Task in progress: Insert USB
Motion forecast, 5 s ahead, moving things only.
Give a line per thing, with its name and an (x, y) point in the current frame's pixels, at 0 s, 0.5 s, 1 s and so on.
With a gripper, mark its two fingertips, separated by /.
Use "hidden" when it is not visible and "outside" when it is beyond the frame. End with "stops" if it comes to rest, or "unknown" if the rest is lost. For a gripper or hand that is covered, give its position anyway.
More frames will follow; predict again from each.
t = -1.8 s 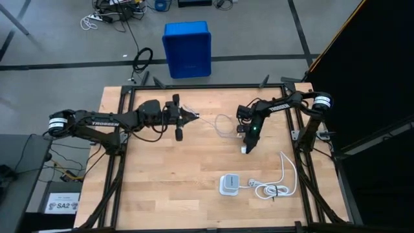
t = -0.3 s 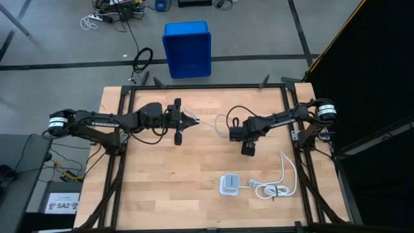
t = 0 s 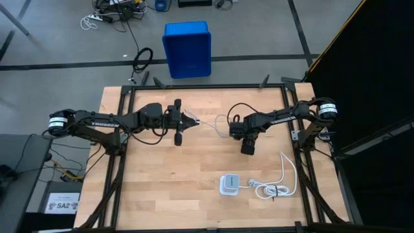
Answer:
white USB charger adapter: hidden (239, 146) hidden hidden hidden hidden hidden (217, 126) (213, 131) stops
robot's left gripper: (199, 122)/(199, 122) (199, 124)/(199, 124) (199, 124)/(199, 124) (199, 124)/(199, 124) (199, 126)/(199, 126) (199, 126)/(199, 126) (199, 126)/(199, 126) (200, 121)/(200, 121) (206, 127)/(206, 127) (209, 130)/(209, 130) (210, 131)/(210, 131)
robot's right gripper: (248, 141)/(249, 137) (241, 149)/(242, 147) (247, 146)/(251, 139) (248, 139)/(251, 131) (248, 139)/(248, 131) (249, 140)/(249, 133) (245, 140)/(245, 136) (222, 129)/(223, 125) (209, 134)/(209, 129) stops

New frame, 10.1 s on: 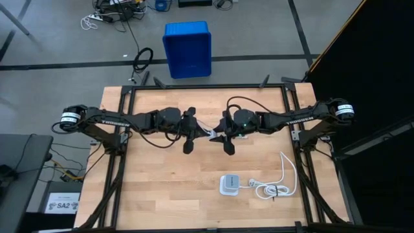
white USB charger adapter: (213, 135) (213, 135) (210, 131) (215, 137) (217, 143) (216, 136) (218, 139) (219, 147) (219, 150) (218, 150) (214, 155)
thin lavender USB cable: (220, 128) (219, 129) (217, 128) (219, 131) (220, 133) (219, 131) (220, 132) (221, 135) (221, 137) (220, 138) (220, 140)
robot's left gripper: (210, 135)/(210, 135) (210, 134)/(210, 137) (199, 129)/(199, 136) (203, 138)/(203, 146) (213, 140)/(211, 147) (204, 142)/(203, 149) (212, 139)/(211, 148) (222, 142)/(218, 153) (221, 145)/(219, 150) (220, 145)/(218, 150) (211, 149)/(210, 154)
robot's right gripper: (209, 139)/(209, 134) (210, 139)/(210, 134) (208, 136)/(208, 131) (216, 142)/(215, 139) (218, 150)/(216, 147) (216, 140)/(215, 136) (218, 147)/(217, 144) (219, 153)/(218, 149) (220, 154)/(219, 151) (220, 153)/(218, 149) (220, 153)/(216, 143)

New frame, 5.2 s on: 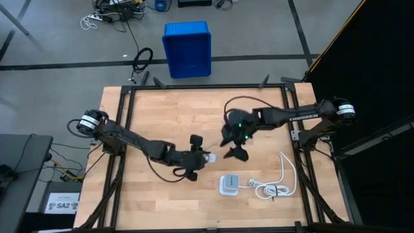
white USB charger adapter: (212, 158) (207, 166) (205, 175) (206, 177) (206, 177) (208, 174) (208, 174) (207, 174) (205, 178) (201, 185) (198, 192)
white power strip tower with cord: (230, 184) (230, 184) (229, 185) (226, 186) (227, 184) (225, 181) (224, 180) (223, 178) (224, 174) (226, 169) (229, 163)
robot's left gripper: (210, 154)/(209, 159) (205, 162)/(204, 166) (205, 172)/(204, 177) (206, 174)/(205, 178) (206, 173)/(205, 178) (207, 170)/(206, 174) (208, 169)/(208, 173) (207, 168)/(207, 172) (207, 166)/(207, 166) (206, 153)/(206, 153) (203, 137)/(203, 138)
robot's right gripper: (224, 158)/(221, 148) (238, 162)/(239, 153) (240, 188)/(240, 177) (231, 193)/(233, 177) (225, 192)/(227, 176) (221, 184)/(222, 173) (222, 184)/(220, 173) (221, 182)/(218, 171) (220, 181)/(218, 170) (224, 168)/(225, 158) (226, 166)/(227, 155)

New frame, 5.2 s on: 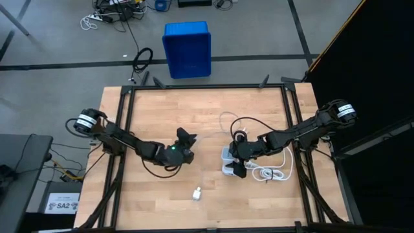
white USB charger adapter: (197, 195) (197, 195) (197, 195) (198, 195) (198, 195) (199, 194) (200, 190) (203, 174) (206, 150) (211, 150) (211, 153)
robot's left gripper: (197, 136)/(196, 140) (198, 172)/(193, 180) (197, 191)/(190, 195) (201, 191)/(193, 194) (202, 189)/(194, 193) (204, 191)/(197, 194) (203, 190)/(197, 192) (204, 167)/(201, 171) (206, 144)/(205, 148) (211, 145)/(210, 149) (211, 148)/(210, 153)

